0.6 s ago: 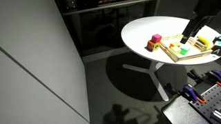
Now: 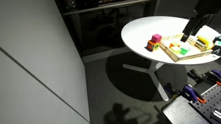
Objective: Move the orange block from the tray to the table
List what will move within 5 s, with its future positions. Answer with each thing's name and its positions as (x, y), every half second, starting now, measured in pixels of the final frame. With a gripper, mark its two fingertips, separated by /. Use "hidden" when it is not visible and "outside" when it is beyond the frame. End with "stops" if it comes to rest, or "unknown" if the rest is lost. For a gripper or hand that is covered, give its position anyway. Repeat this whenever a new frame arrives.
gripper: (193, 36)/(184, 42) (199, 28)/(187, 31) (205, 18)/(192, 20) (204, 15)/(192, 15) (199, 16)/(187, 17) (198, 21)/(186, 22) (197, 23)/(185, 24) (196, 24)/(185, 25) (192, 29)/(180, 31) (189, 35)/(179, 37) (188, 38)/(178, 40)

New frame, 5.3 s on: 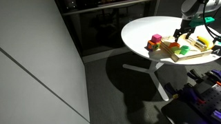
orange block: (174, 47) (174, 47) (174, 47) (174, 47) (173, 45) (172, 42) (171, 39) (167, 43) (164, 47) (163, 50) (162, 51)
gripper: (186, 39)/(176, 42) (183, 40)/(174, 42) (180, 42)/(171, 44) (178, 45)/(171, 47) (180, 42)/(175, 43) (178, 36)/(173, 37) (174, 38)/(169, 39) (171, 41)/(166, 43) (167, 45)/(163, 47) (169, 45)/(161, 47) (172, 42)/(163, 44)

